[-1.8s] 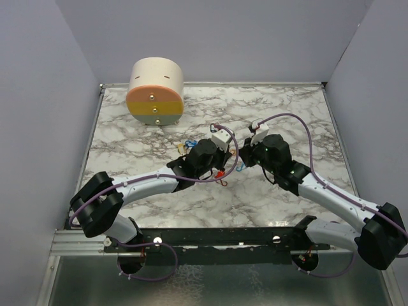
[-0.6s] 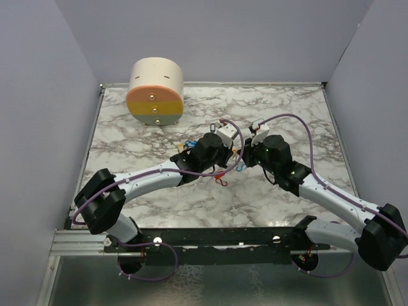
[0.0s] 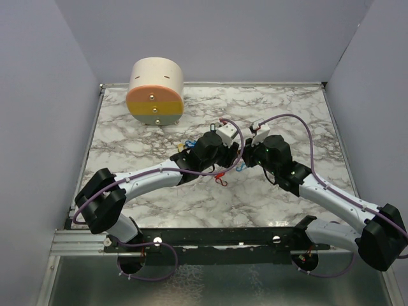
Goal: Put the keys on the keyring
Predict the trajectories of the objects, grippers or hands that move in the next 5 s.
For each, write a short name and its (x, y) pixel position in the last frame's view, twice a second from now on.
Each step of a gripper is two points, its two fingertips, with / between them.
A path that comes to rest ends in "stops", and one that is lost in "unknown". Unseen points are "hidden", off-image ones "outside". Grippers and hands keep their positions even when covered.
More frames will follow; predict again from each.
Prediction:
orange S-shaped carabiner: hidden (238, 156) (229, 158) (208, 155) (193, 152) (193, 152) (193, 152) hidden hidden hidden hidden
key with red-framed tag: hidden (240, 156) (231, 157) (210, 155) hidden hidden (197, 157) hidden (197, 157) stops
robot's left gripper: (226, 148)/(236, 155) (207, 145)/(227, 154) (188, 152)/(210, 157) (180, 156)/(201, 158) (179, 156)/(201, 158) (183, 159)/(205, 162) (187, 161)/(208, 165) (190, 157)/(211, 161) (197, 137)/(217, 141) (199, 140)/(217, 144) (198, 130)/(216, 133)
robot's right gripper: (239, 150)/(240, 150) (239, 150)/(240, 150) (232, 156)/(232, 155) (205, 150)/(206, 149) (194, 146)/(201, 141) (216, 154)/(230, 150) (223, 159)/(237, 155) (222, 153)/(234, 150) (228, 150)/(239, 147) (230, 158)/(240, 155) (230, 159)/(241, 156)

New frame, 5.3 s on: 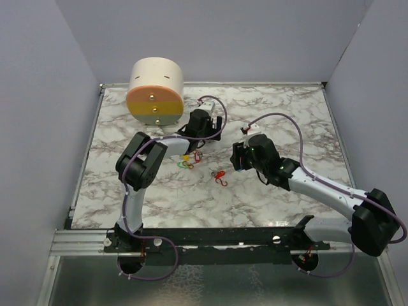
key with black tag: (215, 128) (215, 128) hidden hidden hidden (217, 129) (217, 129) (218, 129) (218, 135) (218, 146) (217, 156)
robot's left gripper: (203, 127)/(220, 130) (209, 123)/(226, 127) (213, 124)/(228, 127) (213, 127)/(227, 131) (209, 125)/(220, 127) (211, 125)/(218, 126) (213, 124)/(217, 125) (216, 124)/(216, 124) (213, 128)/(213, 128) (212, 132)/(212, 132) (218, 150)/(218, 150)

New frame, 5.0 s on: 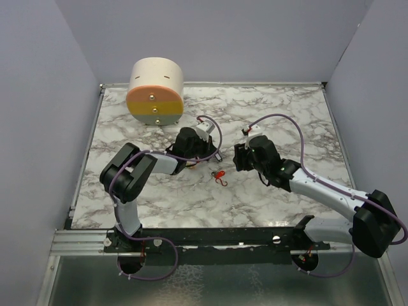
key with black tag: (217, 156) (221, 163) (221, 164) (222, 164) (222, 164) (222, 164) (222, 163) (221, 160) (215, 155) (207, 156) (207, 156)
robot's left gripper: (218, 149)/(218, 149) (220, 150)/(225, 153) (219, 154)/(224, 158) (219, 155)/(224, 158) (219, 154)/(223, 158) (220, 155)/(223, 157) (221, 156)/(222, 157) (221, 154)/(221, 154) (215, 152)/(215, 152) (210, 151)/(210, 151) (209, 153)/(209, 153)
robot's right gripper: (234, 159)/(245, 155) (234, 159)/(245, 155) (235, 159)/(246, 155) (235, 158)/(246, 155) (235, 158)/(246, 155) (235, 159)/(246, 155) (235, 159)/(246, 155) (235, 159)/(246, 155) (231, 168)/(239, 164) (233, 173)/(243, 170) (233, 177)/(245, 174)

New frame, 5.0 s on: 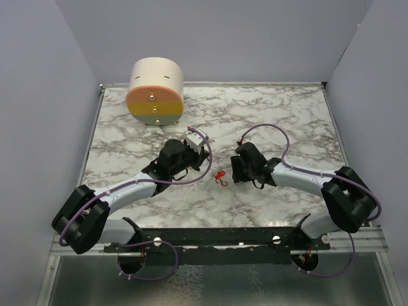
key with black tag: (207, 156) (207, 156) (207, 156) (208, 157) (208, 157) (208, 157) (210, 157) (217, 157) (223, 158) (230, 159) (233, 159)
blue S-shaped carabiner: hidden hidden (242, 168) (242, 168) hidden hidden (241, 162) (243, 153) (242, 152) stops
robot's left gripper: (209, 153)/(209, 153) (209, 153)/(209, 153) (209, 153)/(209, 153) (209, 154)/(209, 154) (209, 154)/(209, 154) (209, 154)/(209, 154) (209, 155)/(210, 155) (219, 155)/(219, 155) (229, 156)/(229, 156) (233, 156)/(233, 156) (235, 157)/(235, 157)
robot's right gripper: (233, 177)/(245, 175) (234, 171)/(246, 170) (230, 162)/(241, 162) (231, 160)/(240, 160) (234, 162)/(243, 161) (237, 162)/(241, 162) (242, 164)/(244, 164) (243, 153)/(244, 153) (240, 151)/(241, 151) stops

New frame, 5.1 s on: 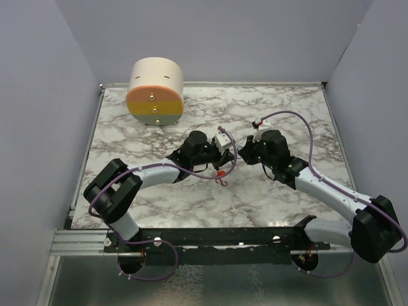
key with black tag: (234, 159) (235, 158) (235, 157) (235, 158) (236, 160) (234, 162) (223, 157) (206, 149) (200, 147) hidden (198, 149)
blue S-shaped carabiner: (240, 150) (240, 150) (240, 150) (240, 151) (240, 152) hidden hidden (206, 148) (200, 145) hidden (198, 143)
robot's left gripper: (235, 157)/(235, 157) (236, 156)/(236, 156) (236, 156)/(236, 156) (237, 157)/(237, 157) (237, 159)/(237, 159) (238, 159)/(238, 159) (231, 153)/(231, 154) (201, 142)/(201, 142) (197, 140)/(202, 142) (192, 133)/(202, 136) (189, 138)/(199, 141)
robot's right gripper: (239, 152)/(240, 152) (239, 152)/(240, 152) (239, 152)/(240, 152) (239, 152)/(240, 152) (239, 152)/(241, 152) (235, 151)/(244, 151) (240, 148)/(252, 149) (240, 152)/(252, 150) (234, 162)/(244, 159) (222, 181)/(231, 175) (218, 184)/(227, 178)

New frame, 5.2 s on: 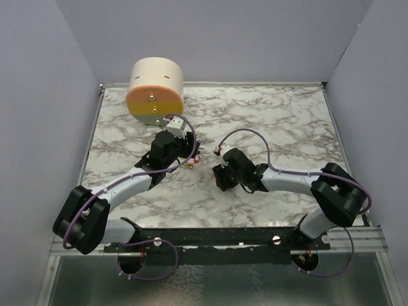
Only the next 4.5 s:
robot's left gripper: (188, 140)/(199, 142) (187, 139)/(198, 142) (187, 139)/(198, 142) (188, 141)/(198, 144) (188, 142)/(198, 144) (188, 143)/(198, 145) (189, 144)/(200, 146) (206, 164)/(215, 168) (205, 175)/(212, 178) (207, 177)/(213, 180)
robot's right gripper: (217, 184)/(226, 177) (219, 183)/(225, 179) (221, 180)/(226, 177) (227, 176)/(232, 174) (226, 177)/(234, 175) (229, 177)/(230, 176) (230, 176)/(231, 176) (236, 170)/(237, 170) (241, 163)/(242, 162) (243, 163)/(244, 163)

